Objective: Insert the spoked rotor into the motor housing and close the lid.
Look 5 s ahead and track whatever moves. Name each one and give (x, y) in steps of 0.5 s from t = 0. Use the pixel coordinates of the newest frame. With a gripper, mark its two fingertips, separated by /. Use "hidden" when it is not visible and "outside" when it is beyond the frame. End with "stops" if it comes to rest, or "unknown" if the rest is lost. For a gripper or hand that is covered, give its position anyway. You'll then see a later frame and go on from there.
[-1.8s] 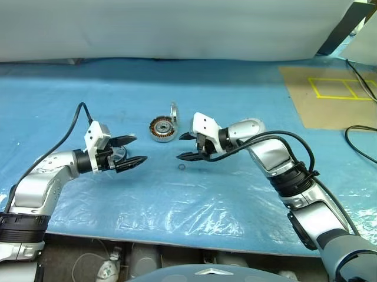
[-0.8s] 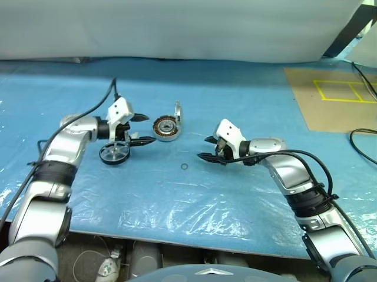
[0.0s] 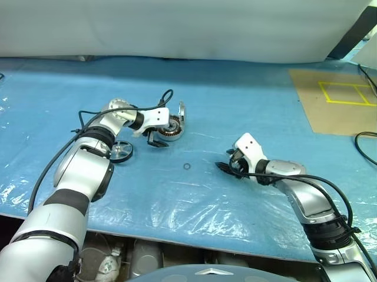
motor housing with copper coils: (170, 127) (170, 128) (169, 129) (167, 130) (166, 132) (163, 140) (156, 152) (154, 157) stops
round metal housing lid: (181, 113) (181, 113) (180, 114) (176, 116) (172, 117) (168, 121) (161, 131) (160, 136) (161, 137) (163, 135) (162, 134)
spoked rotor: (118, 152) (118, 152) (118, 152) (118, 153) (118, 154) (116, 156) (112, 157) stops
left gripper: (171, 125)/(169, 146) (171, 125)/(168, 145) (171, 128)/(167, 143) (169, 130)/(166, 141) (168, 132)/(166, 142) (165, 138)/(167, 147) (157, 150)/(163, 159) (157, 155)/(168, 165) (162, 155)/(168, 161) (156, 151)/(161, 155) (138, 164)/(143, 178)
right gripper: (226, 152)/(215, 163) (231, 151)/(219, 163) (232, 152)/(220, 163) (231, 153)/(220, 164) (229, 154)/(218, 165) (222, 155)/(211, 166) (214, 153)/(204, 165) (212, 153)/(202, 165) (212, 153)/(202, 165) (212, 152)/(202, 164) (201, 155)/(193, 167)

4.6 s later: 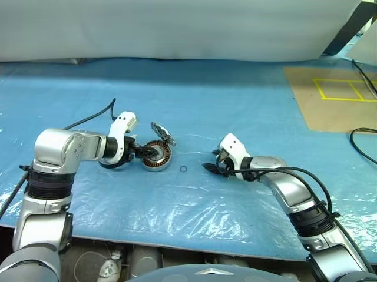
round metal housing lid: (163, 134) (161, 134) (161, 133) (161, 132) (161, 129) stops
left gripper: (155, 150)/(159, 154) (134, 167)/(138, 184) (141, 168)/(149, 183) (138, 168)/(147, 183) (138, 168)/(148, 182) (141, 167)/(151, 182) (144, 168)/(153, 184) (141, 164)/(151, 181) (139, 166)/(150, 185) stops
right gripper: (212, 152)/(202, 164) (199, 155)/(190, 168) (181, 156)/(177, 162) (163, 159)/(159, 163) (160, 144)/(157, 147) (170, 143)/(167, 145) (183, 155)/(181, 157) (187, 155)/(182, 174) (185, 155)/(180, 178) (181, 163)/(179, 170) (183, 164)/(181, 172)

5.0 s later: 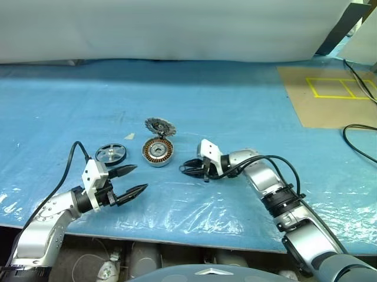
small dark ring washer: (182, 168) (163, 153) (160, 152) (157, 150) stops
right gripper: (183, 164)/(181, 172) (164, 150)/(162, 157) (161, 149)/(159, 155) (158, 147)/(157, 153) (157, 147)/(156, 153) (158, 145)/(156, 151) (157, 145)/(156, 151) (156, 145)/(155, 151) (155, 145)/(153, 149) (153, 144)/(152, 148) (152, 144)/(151, 147)

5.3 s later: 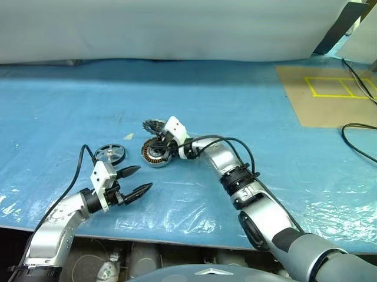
round metal housing lid: (157, 127) (157, 127) (157, 126) (157, 126) (157, 126) (157, 126) (156, 127) (159, 127) (162, 126) (165, 126) (166, 126)
small dark ring washer: (154, 149) (156, 150) hidden (154, 149) (154, 149) (154, 149) (154, 149) (156, 149) (159, 148) (162, 148) (162, 147)
left gripper: (141, 166)/(153, 183) (142, 164)/(154, 181) (141, 164)/(153, 181) (140, 161)/(152, 178) (137, 158)/(149, 174) (134, 156)/(147, 171) (134, 156)/(146, 171) (126, 150)/(139, 163) (118, 137)/(127, 153) (114, 131)/(115, 149) (116, 141)/(113, 160)
right gripper: (151, 143)/(150, 147) (148, 143)/(146, 146) (150, 145)/(149, 149) (151, 143)/(149, 147) (151, 145)/(149, 148) (149, 144)/(147, 147) (148, 146)/(147, 150) (156, 139)/(154, 142) (176, 144)/(174, 147) (196, 152)/(193, 154) (200, 154)/(198, 156)

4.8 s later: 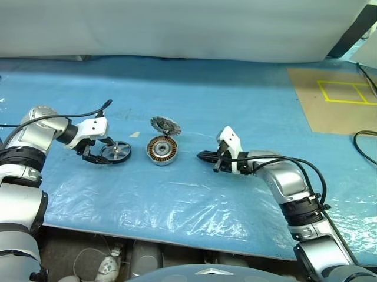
round metal housing lid: (166, 126) (166, 126) (167, 125) (167, 125) (168, 125) (169, 125) (168, 125) (169, 125) (171, 125) (173, 126) (168, 129)
spoked rotor: (116, 152) (117, 148) (119, 148) (116, 149) (119, 152) (127, 152) (141, 144) (152, 144) (157, 146) (163, 147) (161, 149)
left gripper: (115, 144)/(112, 163) (118, 137)/(115, 157) (120, 133)/(118, 152) (120, 139)/(114, 158) (122, 144)/(118, 157) (128, 145)/(126, 156) (140, 138)/(139, 148) (151, 137)/(150, 150) (156, 139)/(154, 154) (162, 141)/(159, 159) (123, 107)/(127, 121)
right gripper: (199, 153)/(196, 156) (203, 155)/(200, 157) (201, 159)/(199, 161) (202, 160)/(200, 163) (202, 159)/(200, 162) (201, 158)/(199, 161) (201, 155)/(199, 157) (202, 155)/(200, 157) (203, 157)/(201, 159) (204, 159)/(202, 161) (192, 146)/(190, 149)

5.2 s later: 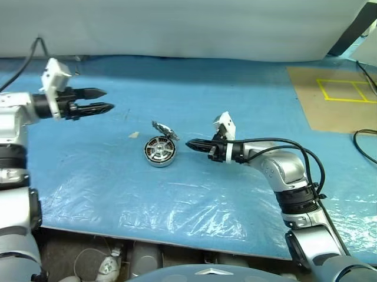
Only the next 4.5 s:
round metal housing lid: (166, 130) (165, 129) (163, 129) (162, 130) (163, 129) (160, 138) (156, 149) stops
left gripper: (107, 93)/(115, 106) (114, 122)/(122, 134) (136, 140)/(144, 150) (139, 135)/(148, 145) (135, 126)/(145, 134) (128, 116)/(140, 123) (125, 117)/(137, 124) (124, 119)/(137, 125) stops
right gripper: (187, 142)/(185, 144) (168, 143)/(166, 145) (152, 139)/(149, 141) (166, 142)/(164, 145) (174, 129)/(171, 131) (158, 126)/(156, 128) (153, 143)/(150, 146) (158, 136)/(152, 144) (160, 133)/(149, 151) (158, 135)/(147, 154)

